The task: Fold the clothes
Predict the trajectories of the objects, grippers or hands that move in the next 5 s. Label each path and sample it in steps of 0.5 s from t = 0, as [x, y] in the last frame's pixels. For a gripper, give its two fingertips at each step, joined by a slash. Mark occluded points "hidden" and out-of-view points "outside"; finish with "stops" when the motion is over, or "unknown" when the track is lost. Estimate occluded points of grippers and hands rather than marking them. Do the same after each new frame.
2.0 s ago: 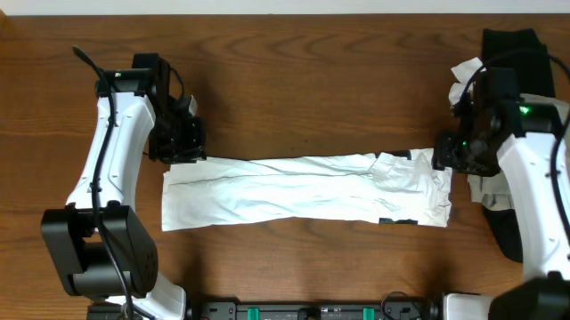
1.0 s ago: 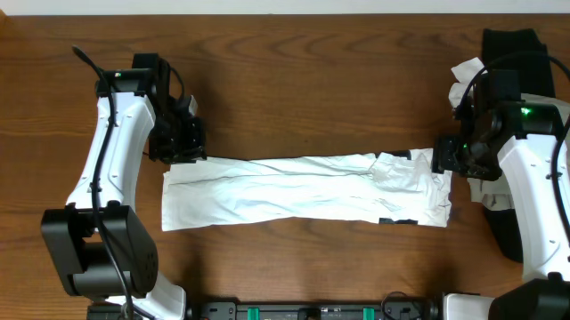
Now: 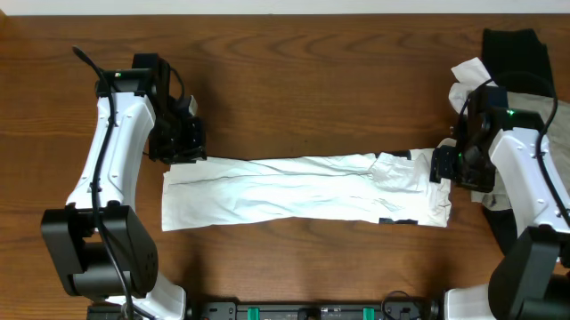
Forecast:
robot's left gripper: [197, 158]/[205, 157] [193, 159]/[201, 158] [202, 174]/[209, 173] [203, 200]/[211, 200] [198, 203]/[206, 204] stops
robot's right gripper: [433, 179]/[463, 186] [429, 183]/[453, 189] [431, 183]/[450, 188] [432, 182]/[449, 187] [432, 186]/[445, 189] [433, 195]/[433, 195] [426, 193]/[426, 193] [426, 186]/[439, 190] [435, 159]/[454, 165] [440, 162]/[441, 162] [442, 190]/[443, 190]

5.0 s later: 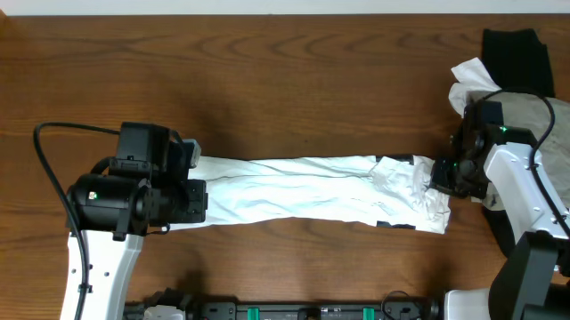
robot's right gripper: [442, 190]/[443, 190] [440, 205]/[444, 207] [437, 215]/[439, 216] [466, 172]/[466, 172] [449, 181]/[449, 181] [442, 194]/[442, 194] [451, 180]/[451, 180] [437, 190]/[437, 190] [425, 198]/[426, 198] [425, 192]/[427, 193] [422, 188]/[429, 190]

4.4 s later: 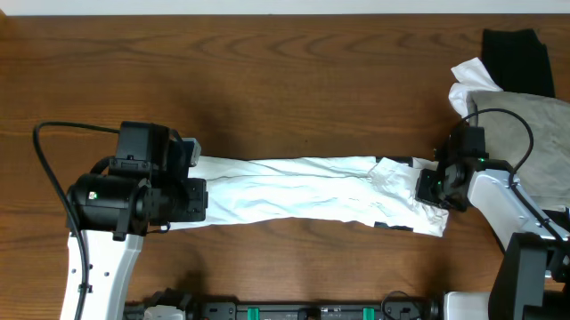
white T-shirt with black print: [307, 191] [308, 192] [308, 192] [308, 193] [308, 193] [305, 193] [306, 190] [319, 183] [349, 172] [347, 172] [324, 178]
robot's right gripper: [425, 195]/[426, 196] [427, 181]/[430, 182] [432, 150]/[475, 164] [434, 180]/[471, 200] [427, 188]/[458, 207] [424, 189]/[433, 196] [422, 191]/[423, 191] [452, 148]/[453, 149] [478, 127]/[479, 128] [420, 131]/[420, 131] [367, 147]/[368, 147]

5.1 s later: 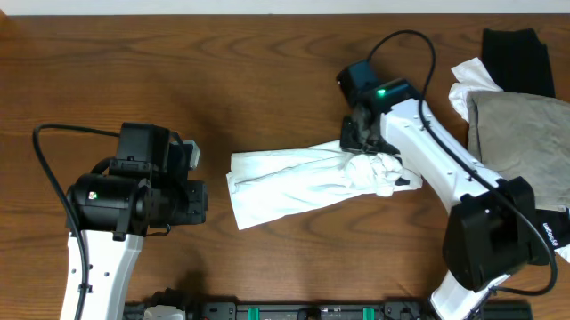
robot's left gripper: [196, 204]/[205, 204] [196, 204]/[205, 204] [196, 204]/[205, 204] [196, 204]/[205, 204] [196, 204]/[205, 204] [196, 204]/[205, 204] [197, 198]/[218, 199] [211, 188]/[238, 185] [217, 186]/[243, 173] [233, 198]/[254, 179] [224, 207]/[245, 188]
robot's right gripper: [360, 148]/[361, 148] [339, 147]/[355, 149] [333, 143]/[350, 143] [352, 138]/[358, 137] [344, 165]/[350, 164] [336, 182]/[342, 180] [335, 172]/[341, 170] [366, 121]/[382, 119] [400, 123]/[416, 123] stops

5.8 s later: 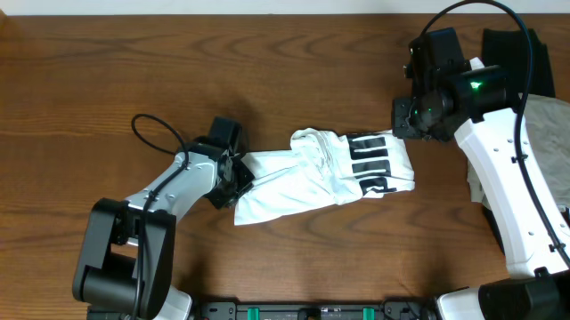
white T-shirt with black print: [321, 174] [314, 175] [292, 179] [303, 175] [313, 174] [321, 176] stops
robot's left gripper: [241, 195]/[247, 190] [242, 187]/[243, 186] [215, 185]/[216, 184] [272, 154]/[273, 154] [322, 175]/[323, 175] [341, 174]/[342, 175] [342, 161]/[365, 169] [276, 133]/[305, 136] [254, 144]/[281, 143] [247, 145]/[274, 143] [247, 145]/[273, 144]
robot's right gripper: [401, 125]/[416, 125] [402, 126]/[417, 127] [403, 127]/[417, 127] [409, 133]/[421, 134] [418, 133]/[431, 136] [418, 135]/[430, 138] [418, 135]/[430, 138] [411, 137]/[424, 140] [355, 164]/[381, 161] [316, 192]/[337, 184] [318, 200]/[335, 194]

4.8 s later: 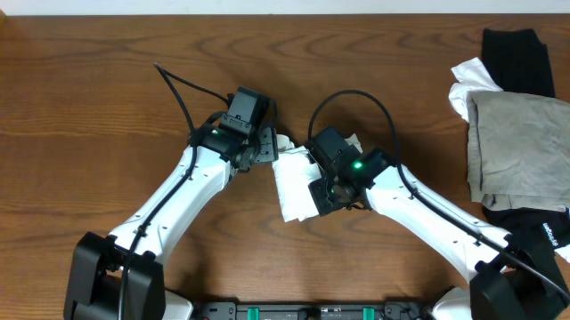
robot's left gripper: [247, 145]/[273, 143] [247, 145]/[273, 144] [246, 146]/[273, 144] [248, 148]/[275, 147] [263, 131]/[279, 132] [269, 135]/[280, 135] [276, 146]/[286, 146] [264, 140]/[273, 139] [258, 153]/[267, 153] [282, 159]/[290, 159] [287, 177]/[295, 178]
robot's right gripper: [317, 203]/[337, 194] [318, 200]/[334, 194] [349, 196]/[351, 196] [373, 186]/[379, 187] [348, 168]/[354, 168] [336, 169]/[338, 169] stops

